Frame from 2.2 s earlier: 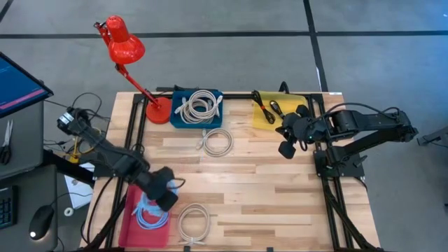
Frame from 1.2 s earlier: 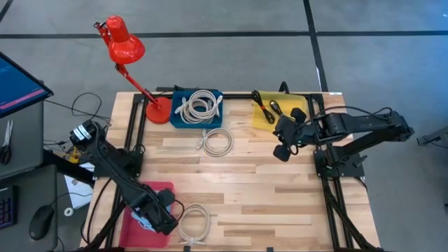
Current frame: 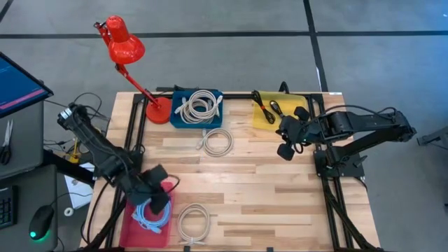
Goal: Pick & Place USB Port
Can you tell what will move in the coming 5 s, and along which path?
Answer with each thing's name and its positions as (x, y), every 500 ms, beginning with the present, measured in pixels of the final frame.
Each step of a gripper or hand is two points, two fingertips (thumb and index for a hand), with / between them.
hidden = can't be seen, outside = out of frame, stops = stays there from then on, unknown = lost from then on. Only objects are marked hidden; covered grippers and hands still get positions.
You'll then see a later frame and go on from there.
coiled white cable: (216, 142) (216, 142) (216, 142) (216, 142) (216, 142) (216, 142) (216, 142) (216, 142) (215, 138) (212, 130) (210, 123)
robot's left gripper: (170, 198)/(170, 198) (196, 170)/(196, 170) (210, 160)/(210, 160) (219, 150)/(220, 152) (221, 148)/(222, 153) (219, 150)/(222, 157) (219, 146)/(223, 154) (220, 147)/(223, 155) (219, 149)/(222, 156) (222, 157)/(222, 158) (222, 145)/(223, 146)

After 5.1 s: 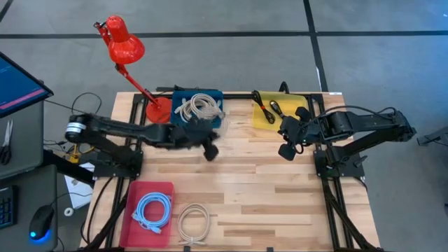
coiled white cable: (209, 121) (195, 97) (195, 102) (197, 108) stops
robot's left gripper: (219, 135)/(219, 136) (201, 99)/(202, 100) (206, 108)/(207, 109) (205, 111)/(209, 113) (203, 105)/(207, 107) (205, 130)/(205, 132) (205, 168)/(205, 168) (192, 196)/(192, 196) (186, 210)/(186, 210) (188, 211)/(189, 214) (187, 205)/(191, 214)

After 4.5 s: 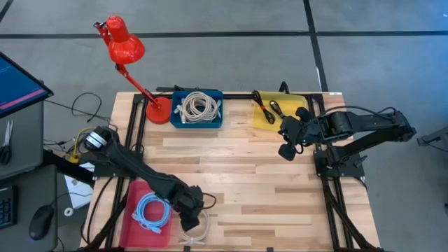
coiled white cable: (194, 224) (194, 224) (197, 222) (202, 217) (207, 168) (201, 125) (191, 98) (195, 104) (196, 105) stops
robot's left gripper: (188, 211)/(189, 214) (187, 205)/(191, 214) (189, 204)/(193, 211) (196, 206)/(196, 207) (205, 158)/(206, 159) (189, 103)/(190, 104) (180, 86)/(182, 87) (190, 97)/(191, 98) (188, 96)/(190, 97) (189, 96)/(194, 98) (190, 93)/(194, 95)

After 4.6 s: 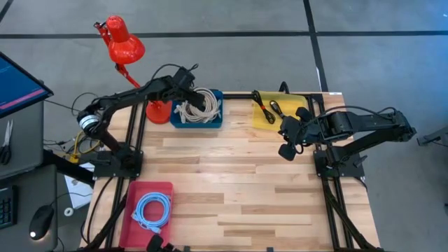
robot's left gripper: (189, 95)/(194, 97) (192, 96)/(196, 98) (199, 120)/(200, 120) (198, 126)/(198, 126) (194, 131)/(194, 131) (176, 131)/(176, 131) (166, 131)/(166, 131) (164, 131)/(164, 131) (159, 130)/(159, 130) (153, 128)/(153, 128) (154, 130)/(154, 130)
robot's right gripper: (279, 133)/(279, 133) (279, 133)/(279, 133) (278, 135)/(278, 135) (276, 135)/(276, 135) (272, 140)/(272, 140) (286, 135)/(286, 135) (301, 132)/(301, 132) (310, 128)/(310, 128) (317, 127)/(317, 127) (314, 127)/(314, 127) (311, 129)/(311, 129)

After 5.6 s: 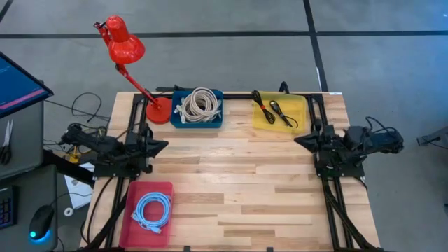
robot's right gripper: (295, 139)/(295, 139) (292, 142)/(292, 142) (287, 145)/(287, 145) (283, 144)/(283, 144) (285, 163)/(285, 163) (284, 162)/(284, 162) (283, 158)/(283, 158) (283, 163)/(283, 163) stops

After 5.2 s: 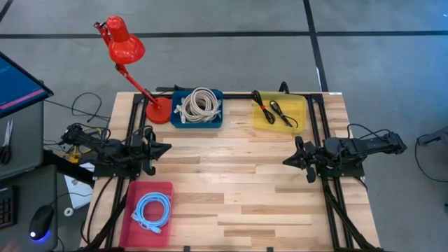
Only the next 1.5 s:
human hand: (20, 250)/(15, 243) (50, 224)/(44, 215) (52, 223)/(49, 214) (53, 222)/(53, 213)

